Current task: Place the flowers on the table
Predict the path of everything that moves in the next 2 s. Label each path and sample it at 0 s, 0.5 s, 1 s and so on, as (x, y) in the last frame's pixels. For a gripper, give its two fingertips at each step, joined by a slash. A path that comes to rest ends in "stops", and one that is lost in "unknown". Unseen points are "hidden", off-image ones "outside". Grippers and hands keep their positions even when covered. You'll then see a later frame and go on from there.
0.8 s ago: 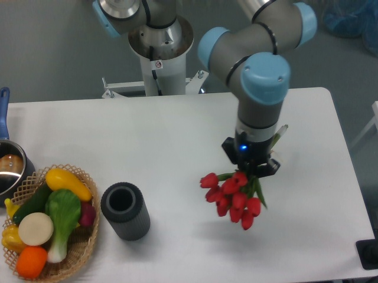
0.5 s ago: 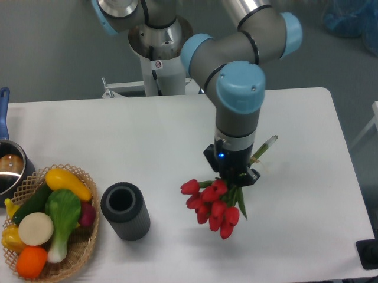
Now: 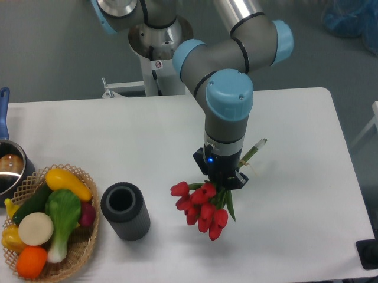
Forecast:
bouquet of red tulips: (212, 196) (220, 194) (223, 202) stops
black robot gripper: (216, 180)/(224, 184) (224, 183)/(232, 187) (227, 189)/(234, 193) (223, 183)/(246, 196) (221, 180)/(252, 197)

